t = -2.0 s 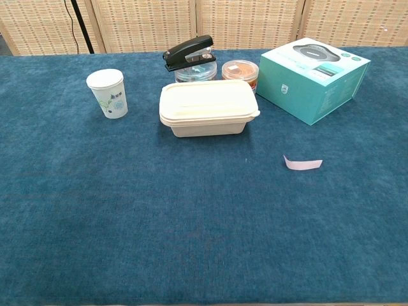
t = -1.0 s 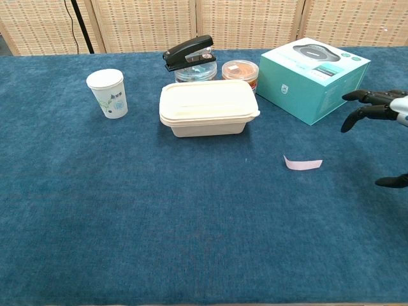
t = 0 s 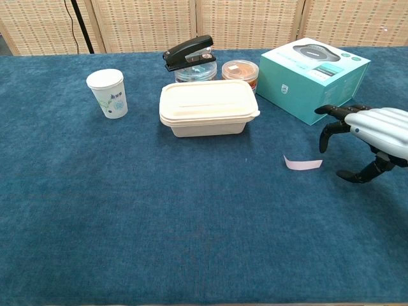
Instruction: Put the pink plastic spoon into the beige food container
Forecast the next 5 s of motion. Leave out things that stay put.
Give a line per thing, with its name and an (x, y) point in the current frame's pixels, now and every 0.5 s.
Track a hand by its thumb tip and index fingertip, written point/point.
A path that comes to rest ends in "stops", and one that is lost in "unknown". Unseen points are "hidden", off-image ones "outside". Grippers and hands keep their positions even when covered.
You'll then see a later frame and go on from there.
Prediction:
pink paper strip: (302, 164) (302, 164) (302, 164) (303, 165) (305, 163) (293, 116) (255, 83) (223, 76) (213, 75) (212, 88) (201, 88)
right robot hand: (338, 173)/(322, 152) (330, 175)/(318, 156) (324, 165)/(317, 160) (320, 167)/(317, 163) (323, 163)/(320, 158) (312, 114)/(309, 108) (273, 79)/(270, 74) (239, 70)/(235, 65) (228, 68)/(224, 64) (225, 84)/(221, 79) (232, 82)/(184, 51)

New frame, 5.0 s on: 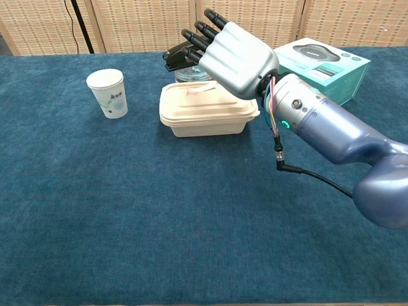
left robot hand: outside outside outside outside (186, 73)/(178, 49) (190, 83)/(181, 61) (197, 97)/(187, 75) (199, 104)/(188, 84) (200, 107)/(189, 87) (201, 110)/(190, 89) (201, 113)/(190, 92)
right robot hand: (232, 82)/(184, 51) (256, 45)/(213, 0) (331, 57)/(319, 0) outside outside outside outside outside outside outside outside

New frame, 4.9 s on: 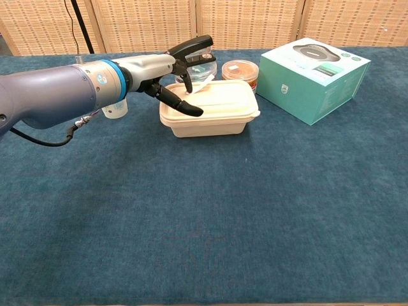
pink paper strip: (200, 86) (199, 89) (195, 86) (189, 85) (191, 87) (190, 87) (189, 87) (189, 87) (189, 87) (187, 87) (184, 87)
beige food container: (208, 108) (208, 108) (206, 108) (203, 107) (201, 110) stops
left robot hand: (201, 113)/(190, 92) (199, 115)/(188, 93) (195, 117)/(184, 94) (187, 115)/(177, 93) (191, 118)/(182, 95) (188, 116)/(179, 95) (182, 114)/(173, 93) (185, 112)/(175, 90) (186, 114)/(176, 92) (184, 116)/(174, 94) (180, 118)/(171, 96)

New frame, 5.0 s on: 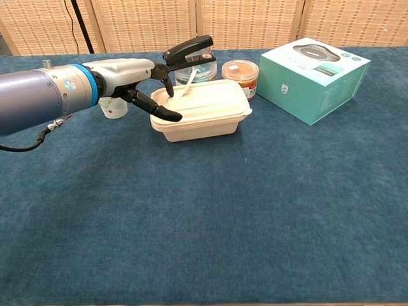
left robot hand: (180, 118)/(171, 96) (179, 116)/(170, 95) (180, 117)/(171, 96) (182, 118)/(174, 98) (182, 119)/(173, 98) (176, 116)/(167, 96) (176, 109)/(167, 90) (181, 109)/(172, 90) (182, 112)/(173, 94) stops

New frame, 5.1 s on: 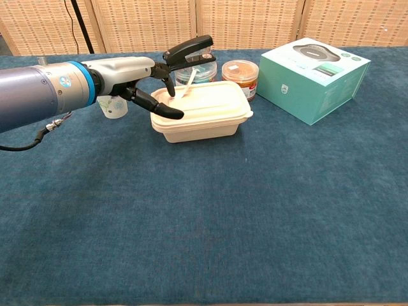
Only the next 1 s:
left robot hand: (182, 115)/(173, 96) (145, 82)/(143, 45) outside

